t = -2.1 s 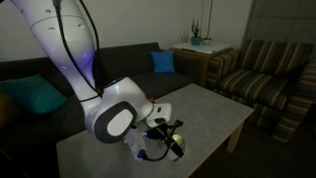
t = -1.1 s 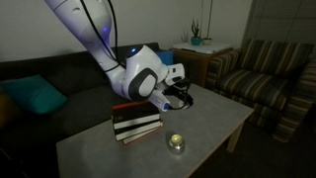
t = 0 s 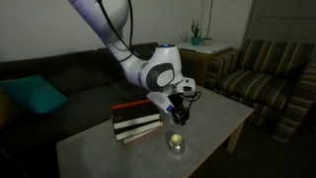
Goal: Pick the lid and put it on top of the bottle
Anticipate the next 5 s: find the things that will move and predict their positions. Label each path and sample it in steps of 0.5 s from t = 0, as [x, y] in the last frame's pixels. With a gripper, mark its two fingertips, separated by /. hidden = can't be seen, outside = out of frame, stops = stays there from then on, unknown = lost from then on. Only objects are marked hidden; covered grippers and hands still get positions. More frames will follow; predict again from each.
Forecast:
clear glass lid: [176, 121] [177, 131] [176, 135] [176, 137] [177, 139] [177, 141] stops
gripper: [184, 123]/[175, 117] [184, 134]/[177, 127] [183, 138]/[176, 130] [183, 142]/[177, 133] [183, 142]/[178, 133] [182, 142]/[177, 133] [183, 145]/[178, 134] [183, 145]/[179, 135] [183, 145]/[179, 134] stops

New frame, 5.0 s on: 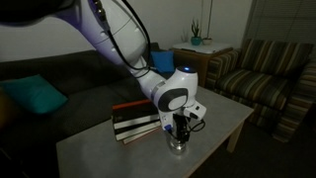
gripper: [183, 142]/[179, 132] [183, 143]/[179, 132] [183, 143]/[179, 132] [183, 143]/[180, 133] [183, 144]/[181, 133] [183, 144]/[180, 133] [183, 144]/[180, 134] [182, 144]/[180, 134] [183, 145]/[180, 132] [184, 145]/[180, 130] [185, 140]/[181, 125]

